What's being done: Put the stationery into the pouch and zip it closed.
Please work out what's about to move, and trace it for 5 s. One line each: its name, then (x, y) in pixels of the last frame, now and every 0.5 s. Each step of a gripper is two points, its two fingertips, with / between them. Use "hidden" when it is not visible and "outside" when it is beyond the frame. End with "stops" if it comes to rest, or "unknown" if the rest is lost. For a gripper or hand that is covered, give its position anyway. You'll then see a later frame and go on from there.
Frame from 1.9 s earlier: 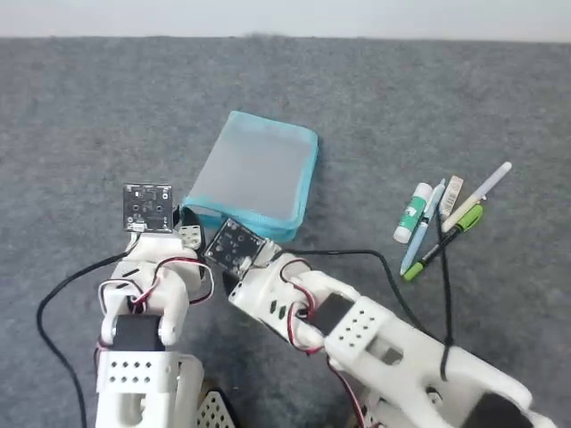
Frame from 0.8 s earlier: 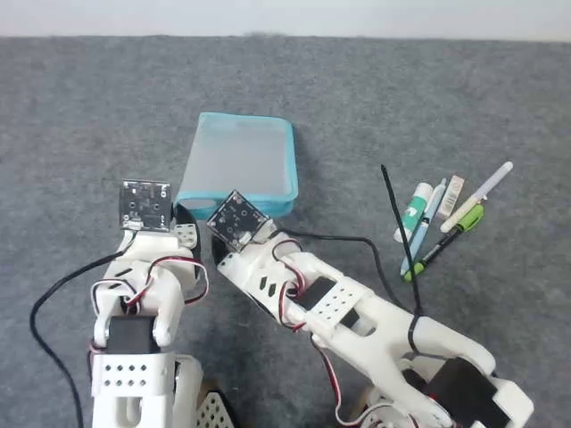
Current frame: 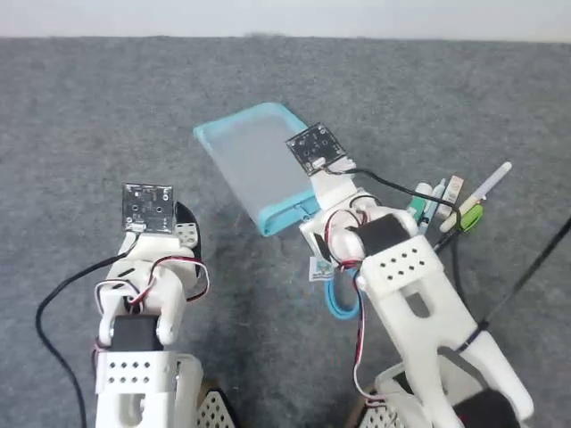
blue-trimmed mesh zipper pouch: (260, 168) (260, 173) (263, 177) (265, 181) (259, 185) (253, 189) (230, 184) stops
left gripper: (166, 205)/(178, 202) (163, 212)/(224, 215) (170, 216)/(235, 218) (178, 220)/(245, 221) (183, 221)/(223, 221) (189, 222)/(201, 220) (169, 218)/(178, 217) (168, 219)/(177, 217) (168, 221)/(177, 220) stops
right gripper: (315, 217)/(322, 212) (288, 226)/(295, 221) (284, 235)/(291, 230) (280, 244)/(287, 239) (285, 247)/(293, 242) (291, 251)/(298, 245) (322, 221)/(329, 216) (344, 214)/(357, 208) (398, 215)/(422, 211) (437, 211)/(465, 213) (437, 220)/(465, 224)

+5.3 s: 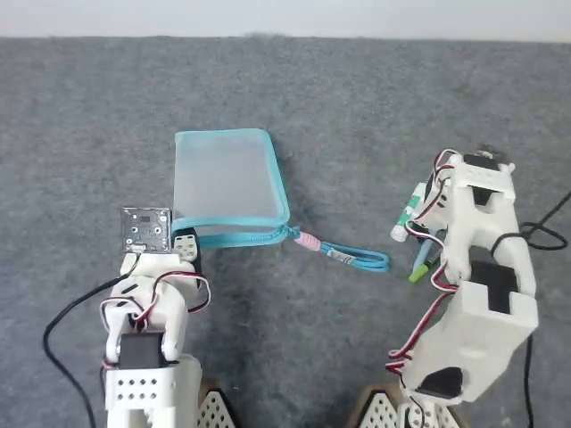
green and black highlighter: (448, 243) (459, 241) (461, 242) (440, 208) (349, 210) (295, 260) (298, 262) hidden hidden (239, 165) (240, 164)
right gripper: (440, 225)/(467, 231) (448, 225)/(473, 232) (455, 234)/(467, 239) (436, 209)/(447, 211) (353, 223)/(362, 217) (301, 270)/(307, 260) (291, 260)/(298, 250) (269, 230)/(281, 217) (247, 199)/(264, 184) (282, 166)/(303, 153) (398, 176)/(422, 175)

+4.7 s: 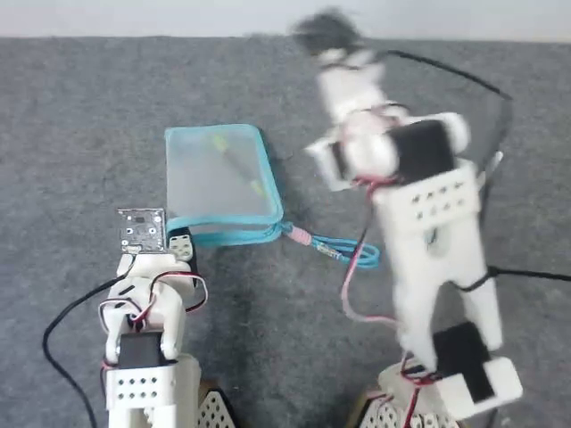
green and black highlighter: (239, 165) (241, 164) (241, 164) (241, 164) (241, 164) (241, 164) (241, 164) (241, 164) (237, 162) (229, 157) hidden
white and lavender pen: (476, 192) (476, 192) (476, 192) (479, 192) (486, 194) (461, 174) (372, 207) (289, 247) (281, 234) (259, 191) hidden
right gripper: (330, 152)/(353, 143) (434, 185)/(459, 188) (468, 184)/(490, 193) (475, 184)/(491, 193) (482, 188)/(492, 194) (457, 175)/(468, 177) (379, 218)/(388, 213) (307, 264)/(313, 254) (293, 247)/(300, 238) (254, 197)/(263, 187) (228, 184)/(245, 169)

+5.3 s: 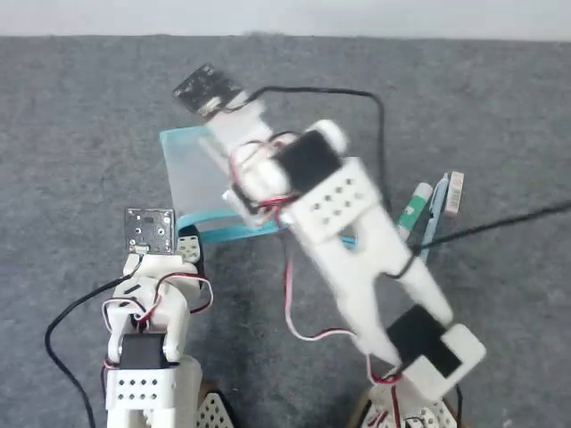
eraser with barcode sleeve: (453, 193) hidden hidden hidden hidden hidden hidden (404, 185) (303, 270) (250, 245) hidden
right gripper: (234, 185)/(252, 169) (407, 175)/(429, 173) (448, 200)/(471, 205) (440, 198)/(465, 201) (437, 190)/(461, 192) (442, 189)/(463, 192) (461, 190)/(477, 194) (412, 194)/(428, 190) (302, 280)/(314, 267) (248, 255)/(259, 243) (211, 213)/(222, 202)

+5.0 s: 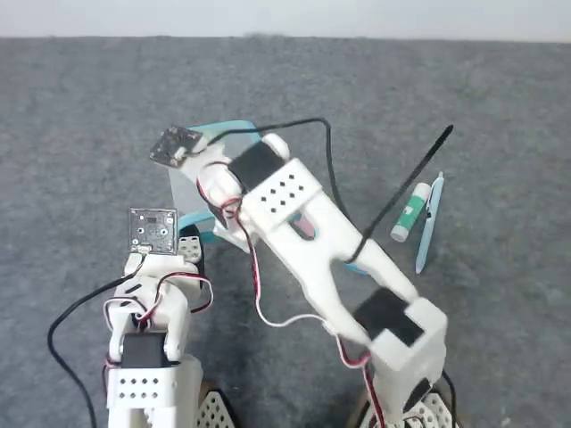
blue-trimmed mesh zipper pouch: (222, 181) (212, 173) (221, 177) stops
light blue pen: (431, 223) (431, 223) (431, 223) (431, 223) (431, 223) (431, 223) (430, 227) (389, 226) (338, 224) (297, 244) (282, 252)
green and white glue stick: (411, 212) (411, 212) (411, 212) (411, 212) (411, 212) (410, 212) (405, 210) (401, 209) stops
right gripper: (211, 213)/(222, 202) (202, 175)/(219, 162) (274, 171)/(295, 160) (394, 186)/(417, 185) (414, 204)/(438, 207) (420, 217)/(442, 221) (424, 224)/(437, 226) (392, 236)/(403, 234) (351, 250)/(360, 242) (310, 262)/(317, 252) (298, 268)/(305, 258)

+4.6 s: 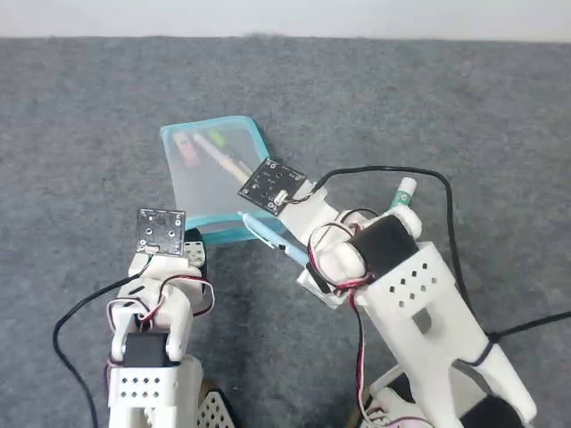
blue-trimmed mesh zipper pouch: (225, 178) (225, 178) (225, 178) (224, 177) (223, 176) (231, 180) (239, 184) stops
green and black highlighter: (238, 160) (238, 160) (238, 160) (238, 160) hidden hidden (254, 163) stops
white and lavender pen: (225, 162) (225, 162) (225, 162) (225, 162) hidden (229, 163) (240, 164) stops
eraser with barcode sleeve: (186, 149) (186, 149) (186, 149) (184, 149) (181, 149) (188, 150) (199, 149) stops
light blue pen: (288, 248) (281, 253) (261, 248) (260, 223) hidden (241, 189) (248, 187) stops
green and white glue stick: (398, 208) (398, 208) (398, 208) (398, 208) (398, 208) (398, 208) hidden (398, 208) (396, 215) (337, 225) (277, 266)
left gripper: (181, 226)/(190, 225) (181, 226)/(190, 225) (181, 226)/(190, 225) (182, 225)/(191, 224) (185, 224)/(194, 223) (188, 227)/(197, 226) (196, 232)/(205, 232) stops
right gripper: (302, 264)/(309, 254) (297, 269)/(304, 259) (278, 264)/(286, 254) (248, 221)/(258, 211) (226, 200)/(241, 186) (271, 200)/(292, 186) (372, 203)/(400, 199) (380, 205)/(408, 206) (386, 210)/(404, 210) (334, 234)/(348, 225) (279, 278)/(290, 265)

